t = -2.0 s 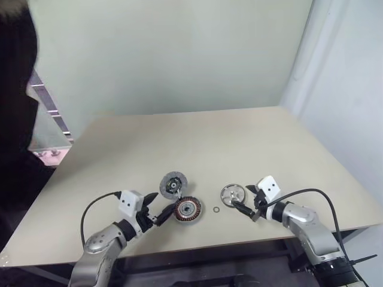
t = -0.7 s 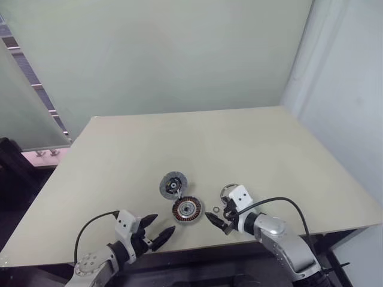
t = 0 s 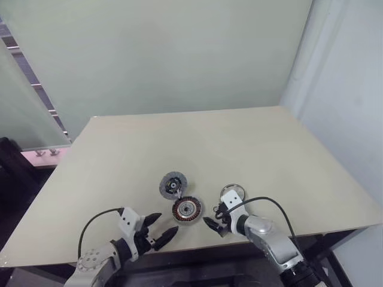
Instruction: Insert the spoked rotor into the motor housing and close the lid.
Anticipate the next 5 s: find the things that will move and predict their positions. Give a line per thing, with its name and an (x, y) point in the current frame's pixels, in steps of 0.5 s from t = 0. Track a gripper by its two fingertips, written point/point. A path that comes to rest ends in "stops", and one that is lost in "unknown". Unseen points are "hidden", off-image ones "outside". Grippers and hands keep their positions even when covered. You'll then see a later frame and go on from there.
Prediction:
small metal ring: (216, 209) (216, 209) (216, 209) (204, 200) (190, 204) (186, 209) stops
left gripper: (162, 213)/(178, 227) (163, 212)/(180, 226) (163, 212)/(180, 226) (157, 209)/(174, 222) (146, 209)/(163, 219) (147, 212)/(165, 223) (147, 210)/(165, 221) (147, 210)/(165, 221) (147, 208)/(165, 220) (143, 210)/(161, 221) (142, 209)/(161, 220)
right gripper: (203, 218)/(220, 204) (204, 217)/(220, 204) (214, 211)/(218, 209) (202, 203)/(205, 200) (188, 205)/(191, 203) (185, 210)/(188, 207) (185, 210)/(188, 207) (185, 210)/(188, 207) (184, 210)/(187, 208) (180, 213)/(184, 209) (181, 211)/(185, 209)

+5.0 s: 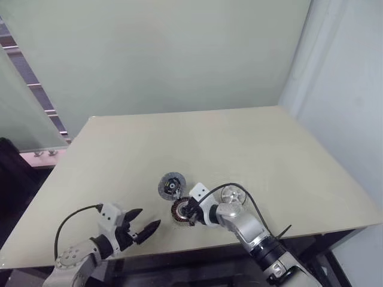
left gripper: (142, 209)/(161, 220) (146, 208)/(164, 219) (148, 209)/(165, 220) (148, 209)/(165, 220) (148, 209)/(165, 220) (148, 208)/(166, 220) (148, 208)/(166, 220) (148, 208)/(166, 220) (149, 209)/(167, 221) (151, 209)/(167, 222) (154, 208)/(171, 221)
right gripper: (181, 211)/(185, 209) (183, 211)/(186, 209) (184, 210)/(187, 208) (184, 211)/(187, 208) (184, 211)/(187, 208) (185, 211)/(188, 208) (185, 211)/(188, 208) (182, 213)/(186, 209) (181, 210)/(185, 208) (183, 212)/(186, 208) (187, 196)/(195, 192)

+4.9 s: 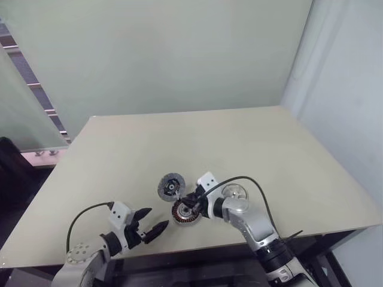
silver spoked rotor: (233, 196) (233, 196) (233, 196) (233, 194) (226, 190) (213, 189) (194, 188) (187, 197) (182, 203) (181, 205) (182, 207)
left gripper: (152, 208)/(169, 221) (160, 209)/(176, 222) (165, 207)/(180, 223) (166, 207)/(181, 223) (166, 207)/(181, 222) (164, 207)/(179, 221) (160, 207)/(175, 221) stops
right gripper: (180, 200)/(186, 196) (214, 178)/(231, 173) (242, 184)/(244, 187) (236, 192)/(239, 196) (229, 190)/(232, 194) (217, 189)/(220, 193) (198, 188)/(201, 192) (190, 196)/(194, 200) (184, 201)/(187, 205) (184, 204)/(188, 208) (184, 206)/(187, 210)

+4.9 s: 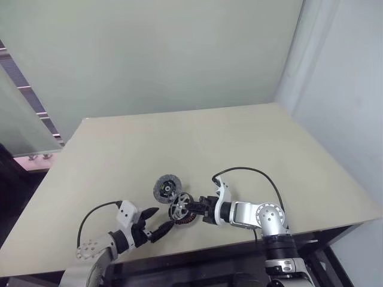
round grey hinged lid: (168, 189) (168, 189) (167, 190) (166, 190) (166, 191) (166, 191) (166, 191) (166, 191) (166, 191) (178, 186) (191, 182)
left gripper: (159, 208)/(175, 222) (160, 207)/(176, 221) (162, 206)/(177, 220) (162, 205)/(176, 219) (157, 207)/(173, 220) (156, 208)/(171, 221) (156, 209)/(171, 222) (156, 211)/(172, 225) (156, 218)/(169, 234) (158, 218)/(171, 234) (160, 217)/(173, 233)
right gripper: (184, 206)/(188, 209) (182, 207)/(186, 211) (184, 206)/(188, 210) (194, 199)/(199, 199) (197, 203)/(203, 194) (190, 201)/(197, 195) (188, 205)/(195, 199) (190, 221)/(197, 210) (191, 234)/(198, 218) (191, 229)/(196, 209) (191, 224)/(195, 200)

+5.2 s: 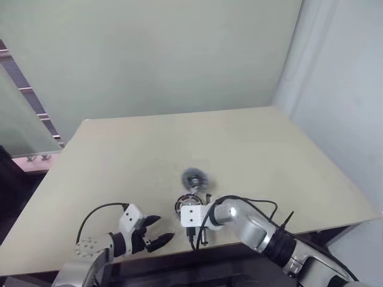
round grey hinged lid: (196, 180) (200, 183) (210, 183) (211, 183) (209, 183) (208, 182) (208, 182) (205, 185) (194, 194) (193, 197) (192, 199)
left gripper: (161, 217)/(174, 233) (161, 217)/(175, 233) (162, 216)/(175, 232) (161, 216)/(175, 232) (161, 216)/(175, 232) (161, 214)/(174, 229) (164, 204)/(169, 211) (162, 193)/(162, 195) (161, 192)/(161, 194) (160, 195)/(160, 197) (158, 198)/(159, 200)
right gripper: (190, 222)/(194, 197) (187, 218)/(197, 195) (183, 214)/(200, 193) (179, 215)/(198, 193) (174, 217)/(193, 195) (178, 213)/(196, 192) (213, 188)/(223, 173) (221, 181)/(228, 171) (195, 192)/(207, 181) (191, 196)/(201, 181) (187, 200)/(196, 181)

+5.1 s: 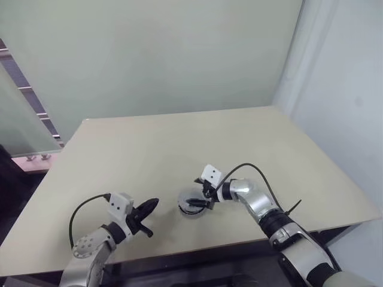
right gripper: (186, 201)/(194, 181) (183, 206)/(190, 187) (184, 205)/(190, 187) (187, 208)/(194, 190) (189, 208)/(194, 191) (188, 208)/(194, 191) (186, 208)/(192, 191) (184, 207)/(191, 191) (183, 208)/(191, 191) stops

